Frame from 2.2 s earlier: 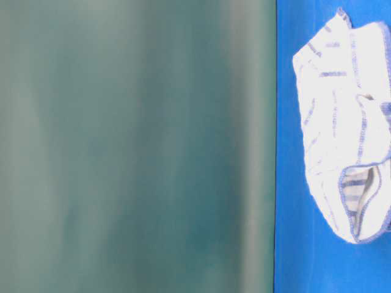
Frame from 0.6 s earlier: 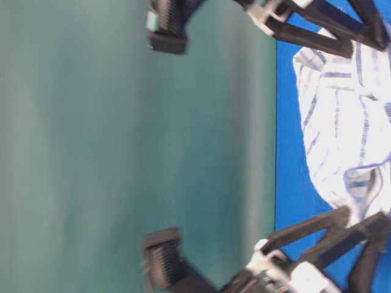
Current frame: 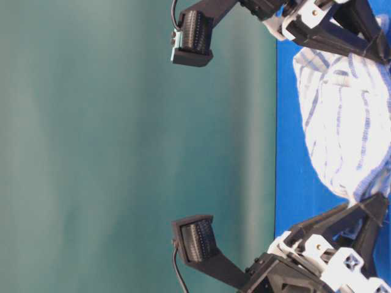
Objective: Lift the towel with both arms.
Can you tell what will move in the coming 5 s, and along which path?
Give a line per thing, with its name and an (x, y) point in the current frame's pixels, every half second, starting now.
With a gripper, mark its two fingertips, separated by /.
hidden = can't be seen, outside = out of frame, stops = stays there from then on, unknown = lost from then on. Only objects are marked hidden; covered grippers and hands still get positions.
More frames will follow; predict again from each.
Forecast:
white towel with blue stripes: (347, 123) (317, 125) (186, 122) (78, 126) (56, 128) (196, 141) (335, 153) (360, 156) (360, 156) (360, 156) (327, 149)
left gripper: (373, 199)/(385, 197) (294, 206)/(298, 209) (110, 210)/(115, 213) (0, 219)/(4, 222) outside outside (143, 203)/(151, 210) (212, 215)/(217, 220) (295, 228)/(298, 233) (378, 242)/(378, 246) (304, 242)/(308, 247)
right gripper: (383, 62)/(390, 60) (310, 81)/(316, 79) (128, 92)/(134, 91) (29, 99)/(34, 96) outside outside (151, 81)/(159, 76) (217, 80)/(224, 75) (297, 78)/(301, 75) (377, 77)/(379, 75) (296, 81)/(300, 79)

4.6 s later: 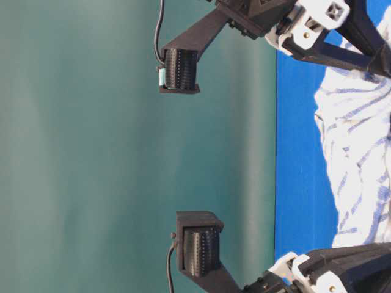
white towel with blue stripes: (360, 156) (320, 148) (251, 153) (137, 177) (80, 182) (88, 157) (221, 102) (342, 66) stops
left gripper: (390, 244)/(390, 248) (288, 242)/(293, 246) (227, 240)/(234, 245) outside outside outside outside outside (138, 164)/(147, 170) (253, 140)/(261, 145) (345, 118)/(353, 122)
right gripper: (390, 76)/(390, 74) (278, 82)/(283, 79) (212, 86)/(218, 82) outside outside outside outside outside (175, 33)/(185, 26) outside outside

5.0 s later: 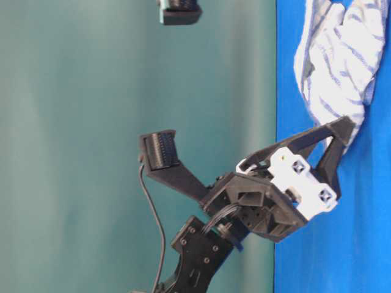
white towel with blue stripes: (342, 66) (342, 65) (342, 65) (287, 108) (216, 164) (176, 183) (137, 201) (202, 192) (296, 175) (373, 162) (373, 162)
left gripper: (345, 118)/(353, 122) (347, 122)/(354, 126) (350, 126)/(355, 129) (228, 163)/(234, 166) (70, 209)/(76, 213) outside outside outside outside (173, 228)/(181, 238) (305, 223)/(310, 247)
right gripper: outside outside (377, 6)/(384, 3) (248, 55)/(255, 52) (82, 118)/(87, 115) outside outside outside outside (195, 87)/(203, 81) (307, 84)/(319, 78)

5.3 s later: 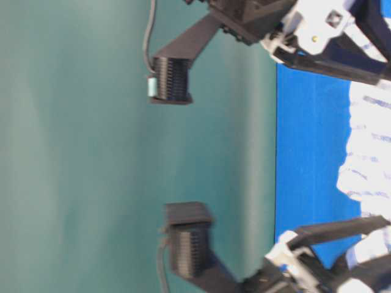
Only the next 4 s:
white towel with blue stripes: (373, 162) (372, 162) (358, 168) (232, 174) (77, 177) (26, 180) (35, 175) (190, 178) (362, 190)
left gripper: (387, 220)/(390, 253) (390, 211)/(390, 222) (371, 233)/(378, 239) (178, 239)/(185, 245) outside outside outside outside outside
right gripper: (378, 82)/(390, 76) (390, 82)/(390, 80) (361, 96)/(368, 92) (172, 107)/(178, 103) outside outside outside outside outside

